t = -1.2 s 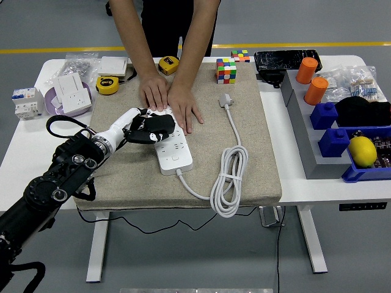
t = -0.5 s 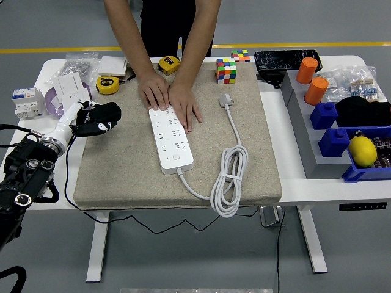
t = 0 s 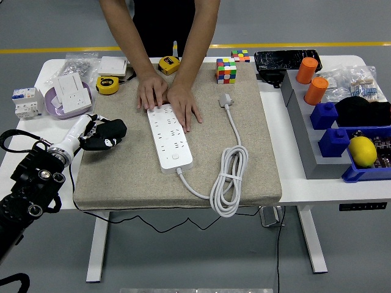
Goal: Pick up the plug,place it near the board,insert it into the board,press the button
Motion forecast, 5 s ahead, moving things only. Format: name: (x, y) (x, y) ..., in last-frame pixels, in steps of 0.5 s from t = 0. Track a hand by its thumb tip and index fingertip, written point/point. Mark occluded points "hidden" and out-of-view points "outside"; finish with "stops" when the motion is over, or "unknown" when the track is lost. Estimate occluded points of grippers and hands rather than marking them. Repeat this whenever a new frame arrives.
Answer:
black power adapter plug: (112, 130) (110, 132) (109, 134) (108, 138) (107, 139) (106, 140) (104, 147) (103, 152) stops
white power strip: (170, 138) (163, 138) (158, 138) (155, 140) (153, 140) (152, 140) (152, 140) (153, 139) (157, 138) stops
white and black robot hand: (120, 140)/(109, 121) (119, 140)/(108, 122) (119, 140)/(108, 121) (107, 120)/(99, 100) (59, 56)/(43, 42) (9, 81)/(4, 65) (20, 98)/(11, 93) (32, 105)/(20, 99) (33, 110)/(17, 102) (26, 121)/(8, 112) (25, 120)/(6, 111)
human hand on the left: (166, 95)/(160, 106) (162, 94)/(156, 104) (159, 93)/(153, 103) (157, 95)/(148, 106) (146, 103)/(129, 112) (115, 107)/(112, 116) (117, 128)/(112, 145) (139, 115)/(123, 131) (154, 77)/(142, 94) (148, 20)/(148, 28) (143, 5)/(142, 9)
human hand on the right: (167, 101)/(182, 126) (163, 103)/(174, 124) (159, 105)/(166, 123) (157, 106)/(164, 124) (155, 106)/(162, 124) (149, 104)/(161, 124) (148, 104)/(161, 121) (149, 103)/(167, 123) (156, 87)/(169, 107) (187, 46)/(198, 59) (228, 18)/(235, 21)

